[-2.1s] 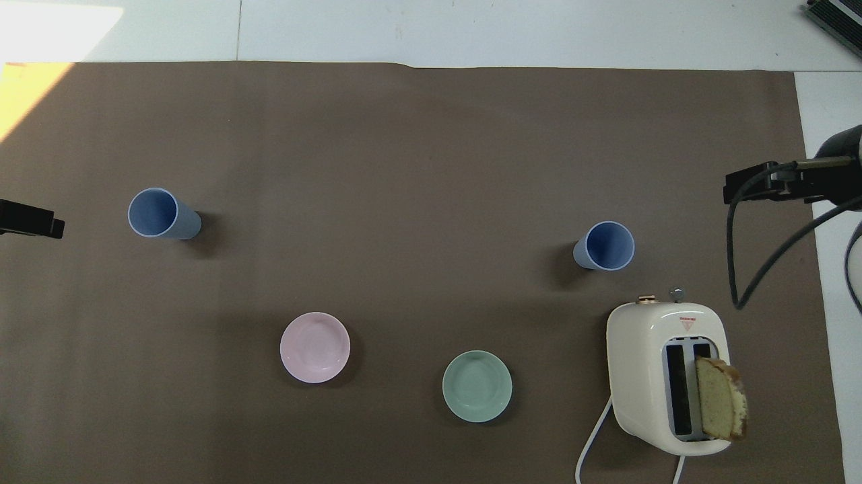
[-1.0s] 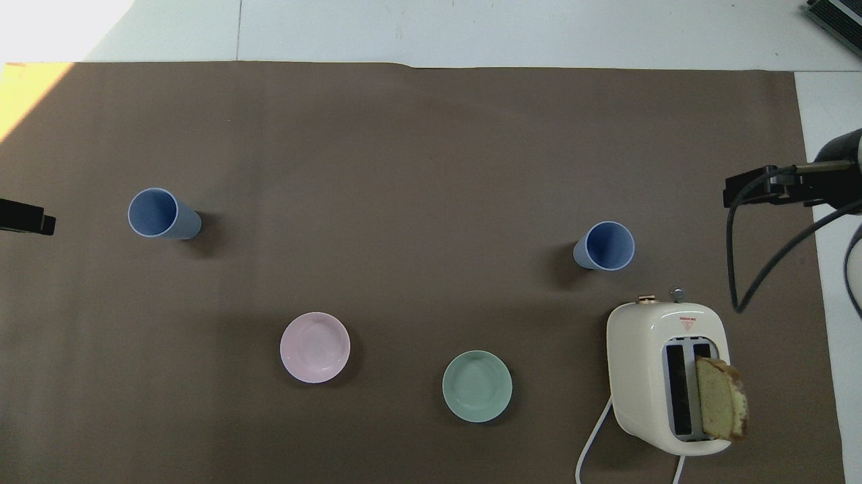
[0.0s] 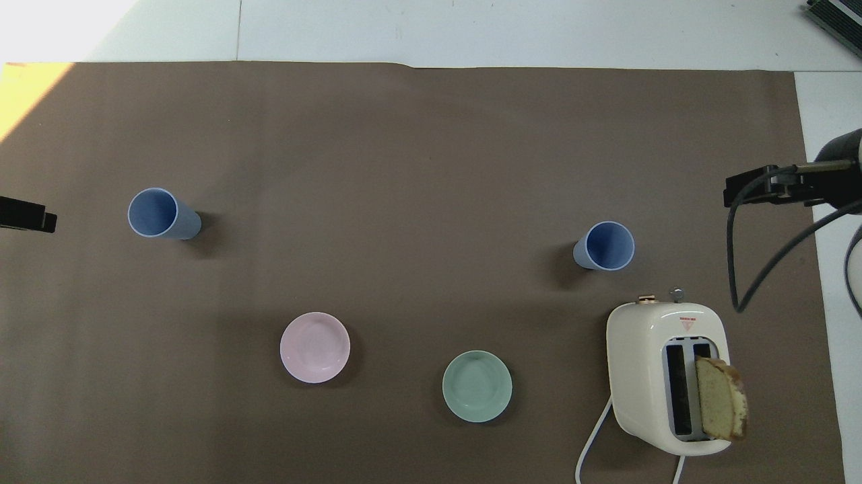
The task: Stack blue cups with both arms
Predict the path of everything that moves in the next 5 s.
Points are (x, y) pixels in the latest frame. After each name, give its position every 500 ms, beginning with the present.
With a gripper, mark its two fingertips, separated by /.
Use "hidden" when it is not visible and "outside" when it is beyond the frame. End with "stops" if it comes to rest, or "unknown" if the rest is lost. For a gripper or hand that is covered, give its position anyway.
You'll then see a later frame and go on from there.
robot's left gripper: (45, 222)/outside (44, 218)/outside (45, 218)/outside (48, 219)/outside (49, 219)/outside (48, 213)/outside (62, 206)/outside (94, 183)/(32, 177) (129, 197)/(76, 191) (154, 213)/(116, 210) (145, 214)/(143, 213)

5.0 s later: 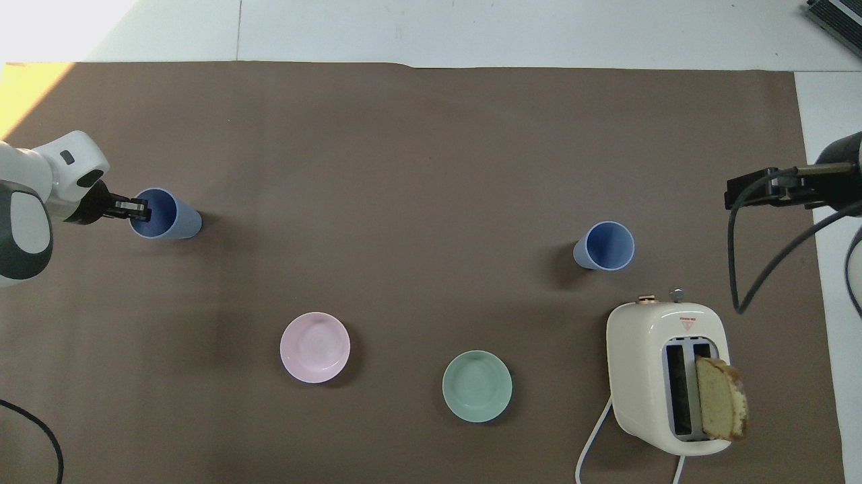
blue cup: (164, 215) (190, 204) (285, 202) (353, 218) (401, 234) stops
robot's left gripper: (145, 213)/(143, 213) (166, 202)/(164, 202) (270, 204)/(268, 204) (352, 222)/(350, 223) (385, 236)/(382, 237) (393, 230)/(359, 236) (302, 215)/(245, 222) (156, 212)/(90, 208) (77, 217)/(6, 210) (78, 229)/(8, 222) (76, 224)/(6, 218)
robot's right gripper: (807, 200)/(732, 200) (806, 202)/(731, 202) (807, 202)/(732, 203) (807, 202)/(732, 203) (807, 202)/(732, 203) (805, 204)/(731, 204) (753, 195)/(687, 196) (683, 206)/(628, 209) (671, 227)/(619, 230) (664, 237)/(614, 242) (649, 243)/(620, 246)

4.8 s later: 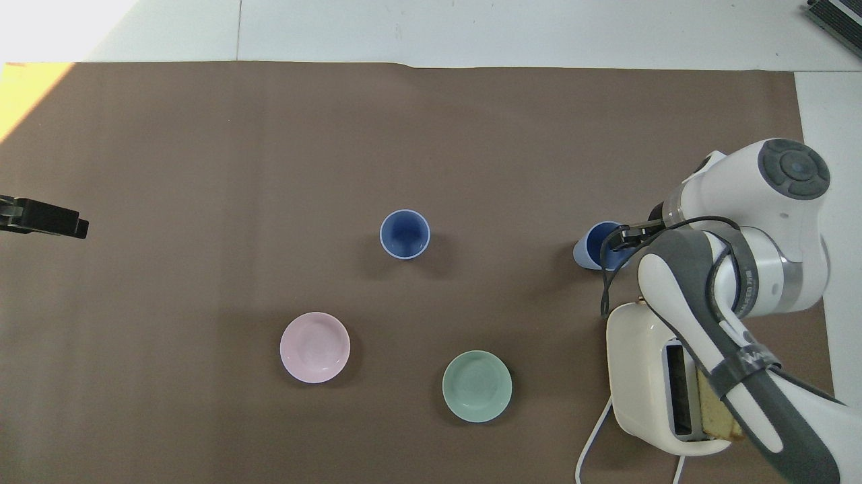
blue cup: (605, 246) (607, 247) (590, 227) (504, 216) (424, 220) (392, 218) (395, 218) (399, 226) (403, 231) stops
robot's right gripper: (658, 239)/(616, 244) (636, 246)/(626, 247) (613, 224)/(611, 225) (540, 216)/(537, 216) (449, 223)/(446, 222) (425, 225)/(422, 224) (425, 223)/(421, 222) (428, 231)/(425, 230) (440, 238)/(422, 236) (480, 224)/(424, 213) (622, 193)/(554, 184)

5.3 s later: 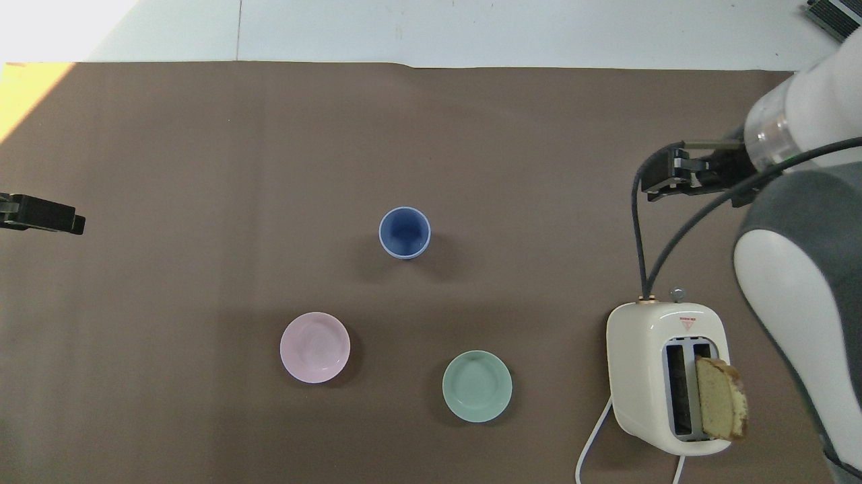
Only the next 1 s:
robot's right gripper: (733, 198)/(655, 193) (826, 214)/(747, 209) (802, 205)/(726, 200)

